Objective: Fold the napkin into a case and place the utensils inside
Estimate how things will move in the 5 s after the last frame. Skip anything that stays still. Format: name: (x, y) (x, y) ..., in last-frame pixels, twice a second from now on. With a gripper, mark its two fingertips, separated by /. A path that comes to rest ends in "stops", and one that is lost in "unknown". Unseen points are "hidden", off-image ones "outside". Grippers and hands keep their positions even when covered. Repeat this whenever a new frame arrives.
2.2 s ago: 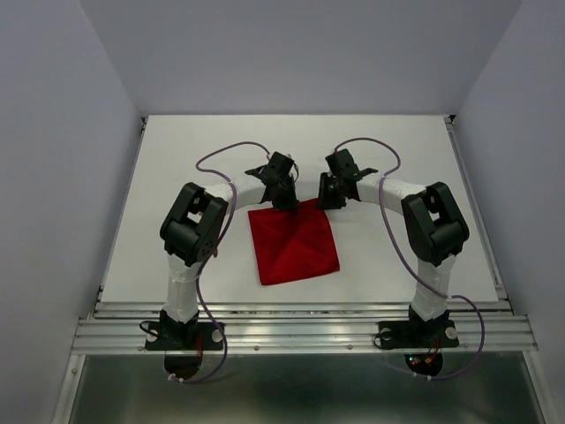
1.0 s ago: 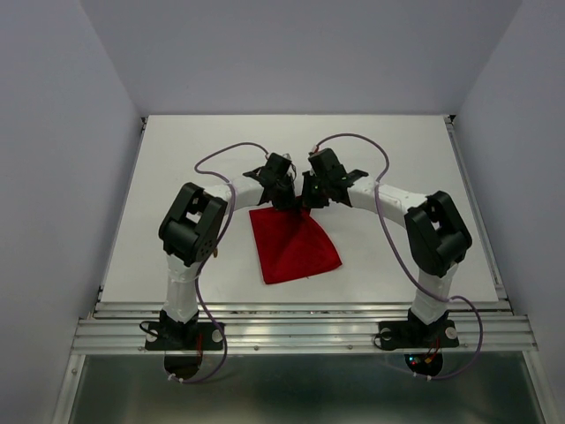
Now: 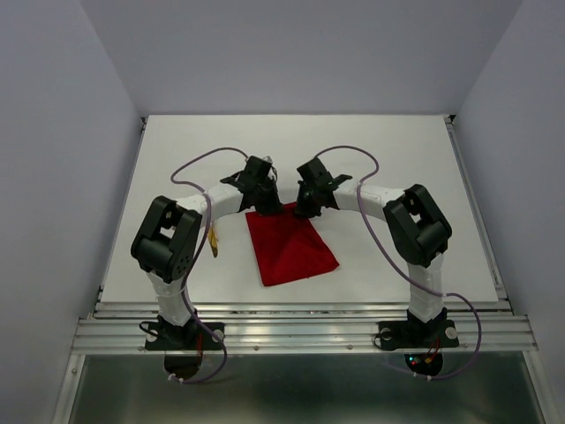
robot's left gripper: (283, 211)/(283, 211) (278, 221)/(278, 221) (279, 221)/(279, 221) (280, 221)/(280, 221) (277, 222)/(277, 222) (273, 224)/(273, 224) (275, 220)/(275, 220) stops
robot's right gripper: (296, 215)/(296, 215) (295, 211)/(295, 211) (289, 205)/(289, 205) (288, 209)/(288, 209) (282, 209)/(287, 210) (280, 207)/(287, 209) (282, 205)/(285, 206) (282, 211)/(282, 211) (281, 212)/(281, 212) (279, 210)/(279, 210) (275, 205)/(283, 208)

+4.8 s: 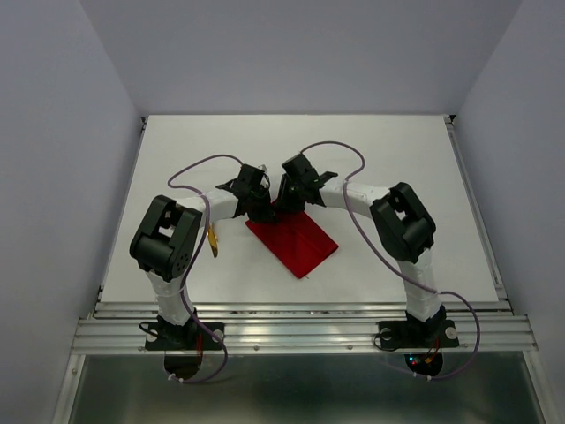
robot's left gripper: (275, 219)/(275, 219) (275, 219)/(275, 219) (271, 217)/(272, 217) (263, 204)/(284, 199) (270, 205)/(280, 202) (274, 204)/(274, 204) (273, 209)/(273, 209) (272, 209)/(272, 209) stops
robot's right gripper: (275, 207)/(282, 209) (279, 207)/(289, 210) (299, 210)/(304, 211) (314, 221)/(320, 223) (315, 222)/(320, 223) (313, 222)/(319, 223) (314, 232)/(319, 233) (317, 233)/(321, 234) (323, 232)/(326, 233) (322, 239)/(323, 239) (316, 226)/(317, 226)

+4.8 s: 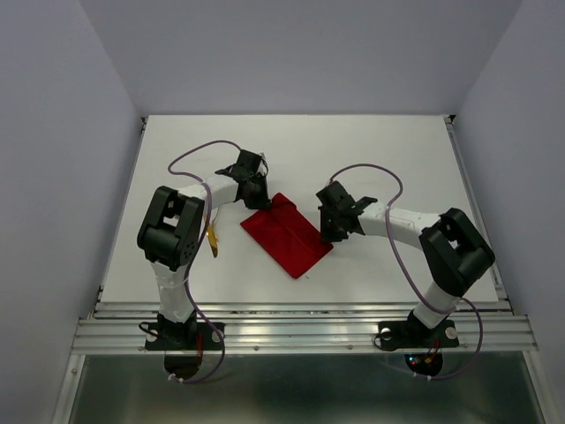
robot's left gripper: (270, 207)/(270, 207) (269, 207)/(269, 207) (270, 207)/(270, 207) (269, 207)/(269, 207) (259, 204)/(271, 202) (260, 208)/(272, 205) (268, 206)/(268, 206) (268, 206)/(268, 206) (263, 207)/(272, 204) (267, 202)/(269, 201) (275, 196)/(275, 196)
robot's right gripper: (322, 239)/(323, 239) (293, 194)/(294, 194) (281, 193)/(282, 193) (278, 197)/(278, 197) (279, 200)/(279, 200) (279, 200)/(279, 200) (278, 199)/(279, 200) (285, 196)/(287, 197) stops

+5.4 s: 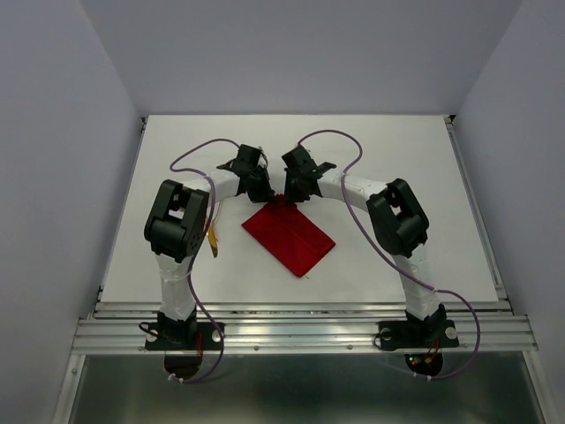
robot's left gripper: (275, 199)/(275, 199) (274, 199)/(274, 199) (274, 197)/(274, 197) (275, 197)/(275, 197) (270, 206)/(270, 206) (270, 206)/(270, 206) (270, 207)/(270, 207) (270, 208)/(270, 208) (276, 207)/(276, 207) (271, 188)/(271, 188) (258, 212)/(258, 212)
robot's right gripper: (287, 199)/(288, 199) (283, 198)/(284, 198) (283, 204)/(284, 205) (283, 204)/(284, 205) (283, 203)/(285, 203) (311, 216)/(314, 216) (325, 230)/(328, 230) (322, 240)/(324, 240) (319, 256)/(322, 257) (317, 208)/(320, 209) (302, 205)/(305, 205)

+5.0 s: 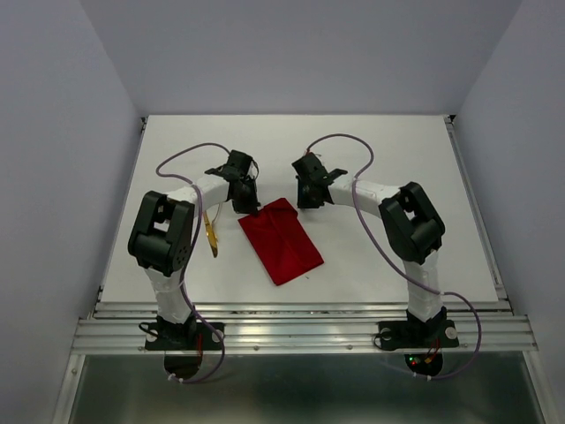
red cloth napkin: (281, 241) (280, 241) (280, 242) (281, 242) (281, 242) (281, 242) (283, 242) (286, 242) (298, 248) stops
robot's left gripper: (258, 212)/(258, 212) (262, 212)/(262, 212) (264, 212)/(264, 212) (265, 212)/(265, 212) (265, 212)/(265, 212) (265, 212)/(265, 212) (263, 213)/(263, 213) (258, 207)/(258, 207) (259, 228)/(273, 226) (274, 227)/(286, 226) (288, 222)/(288, 222)
robot's right gripper: (302, 205)/(304, 205) (295, 210)/(297, 210) (296, 209)/(298, 209) (288, 200)/(291, 200) (281, 201)/(283, 200) (276, 206)/(279, 206) (276, 205)/(278, 205) (296, 203)/(298, 203) (320, 217)/(323, 218) stops

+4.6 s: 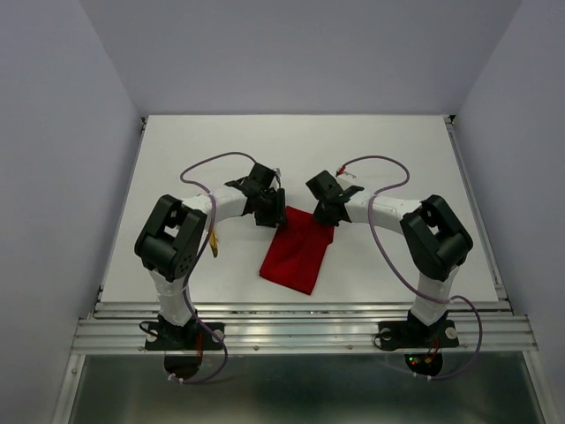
robot's left gripper: (276, 225)/(287, 224) (289, 222)/(289, 222) (290, 221)/(290, 221) (289, 221)/(289, 221) (290, 220)/(290, 220) (290, 220)/(290, 220) (291, 220)/(291, 220) (291, 220)/(291, 220) (292, 220)/(292, 220) (292, 220)/(292, 220) (302, 218)/(302, 218)
robot's right gripper: (320, 218)/(323, 219) (320, 218)/(325, 220) (338, 215)/(343, 216) (343, 243)/(343, 243) (334, 240)/(334, 240) (331, 237)/(331, 237) (329, 227)/(329, 227) (326, 223)/(326, 223) (323, 220)/(323, 220) (322, 216)/(322, 216) (321, 215)/(321, 215)

